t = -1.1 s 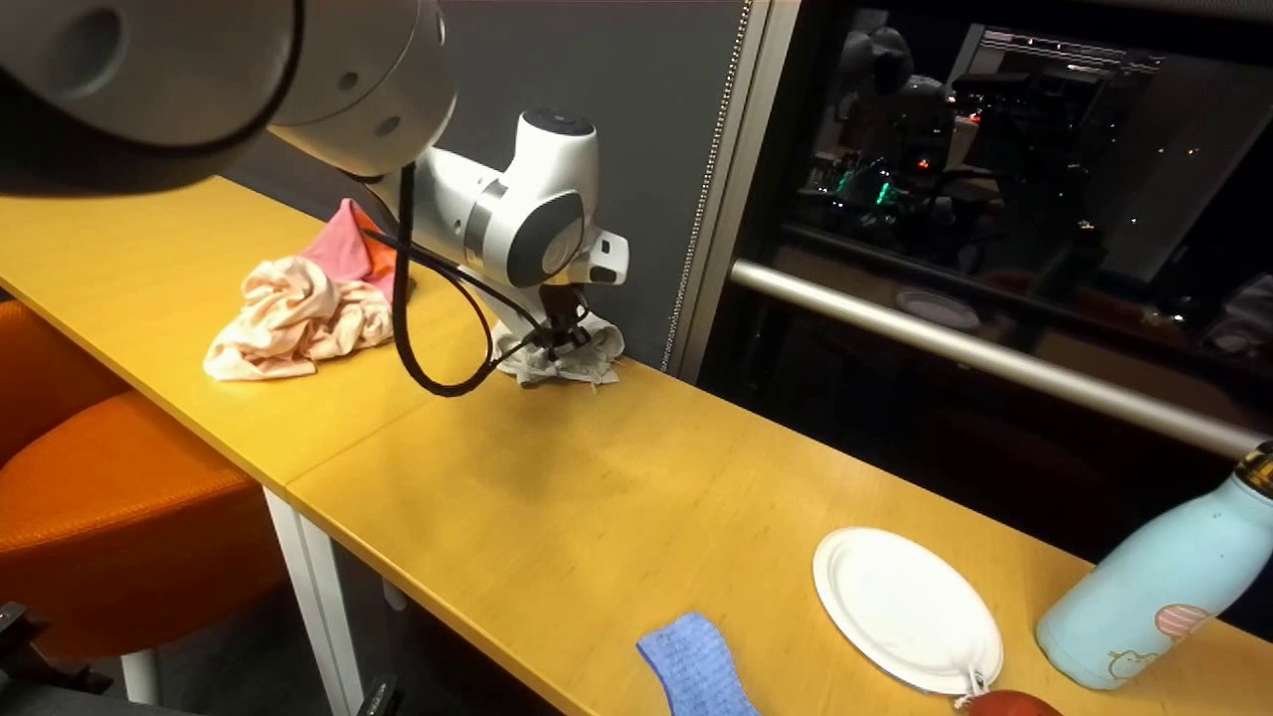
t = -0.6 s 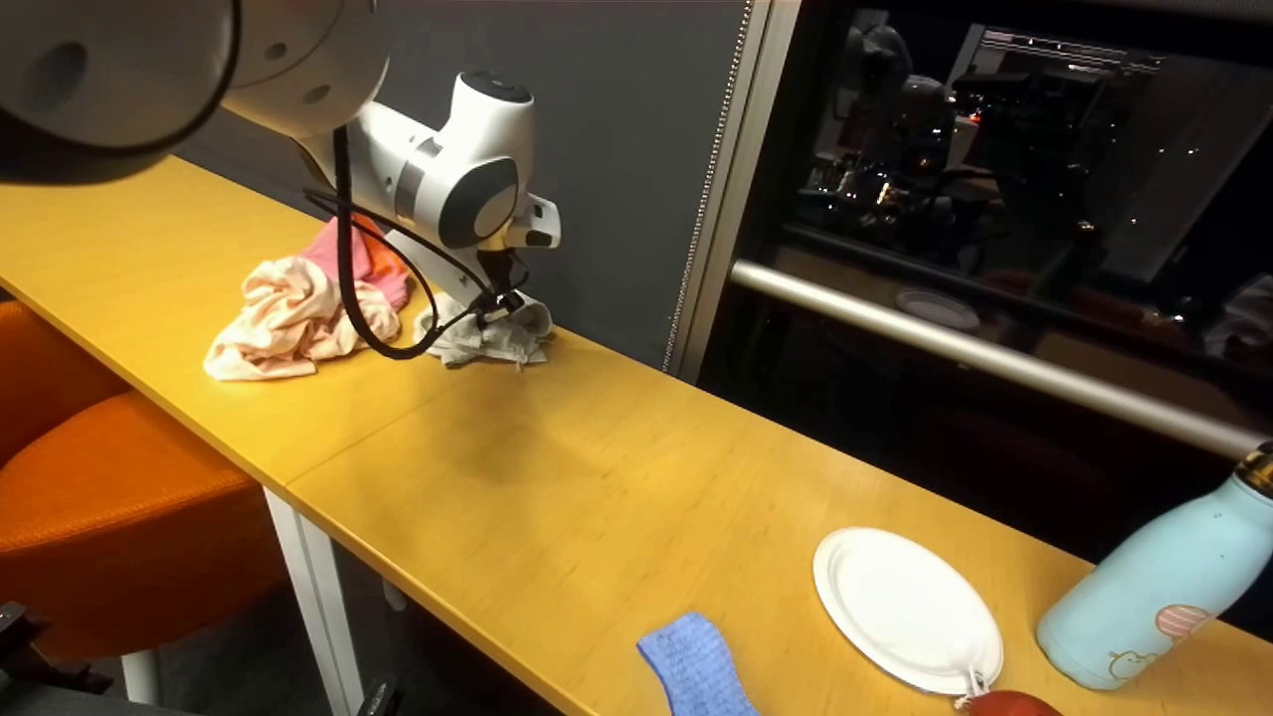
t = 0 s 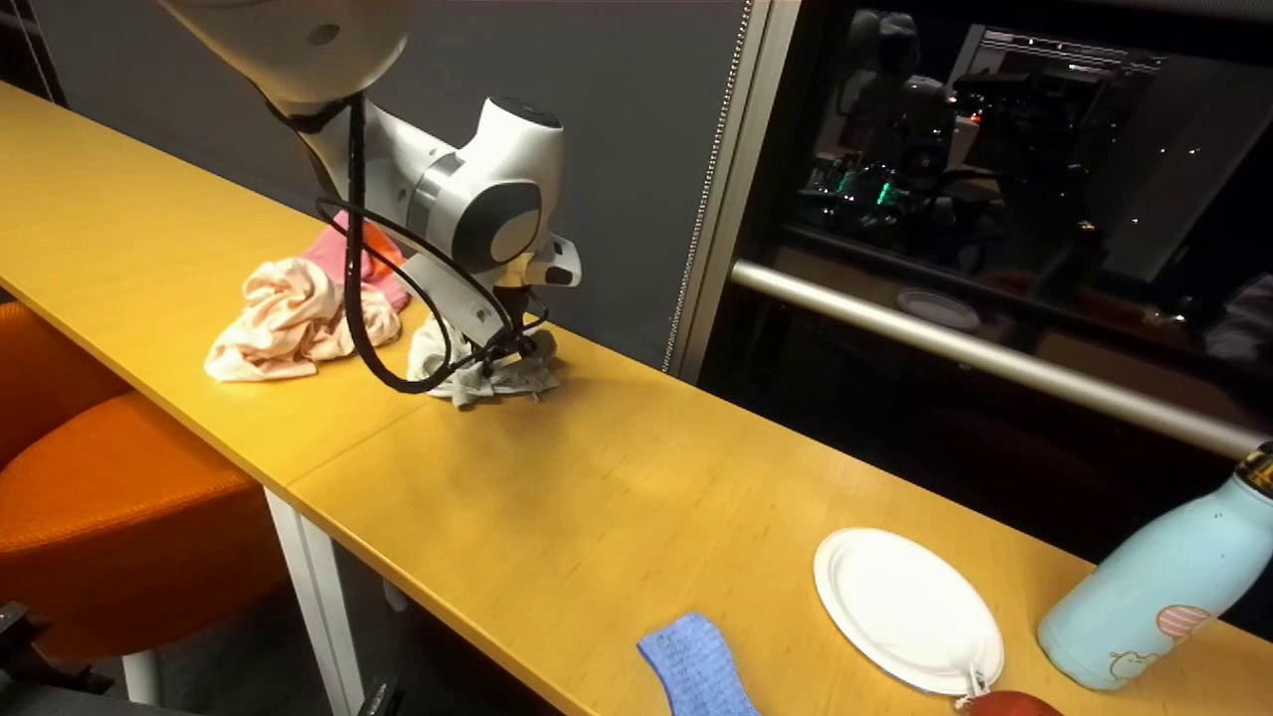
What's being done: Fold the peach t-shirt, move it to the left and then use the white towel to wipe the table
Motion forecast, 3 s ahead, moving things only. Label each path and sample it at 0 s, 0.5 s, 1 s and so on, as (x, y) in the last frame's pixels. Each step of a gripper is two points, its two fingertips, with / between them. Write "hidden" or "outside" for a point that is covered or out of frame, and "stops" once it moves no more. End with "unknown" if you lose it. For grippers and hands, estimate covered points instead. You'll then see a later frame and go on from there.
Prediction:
white towel: (483, 364) (546, 436) (516, 489) (453, 467) (451, 451) stops
robot gripper: (483, 368)/(493, 374) (542, 441)/(554, 449) (510, 491)/(524, 499) (445, 466)/(459, 475) (438, 440)/(466, 456) (432, 405)/(484, 436) (432, 380)/(495, 418)

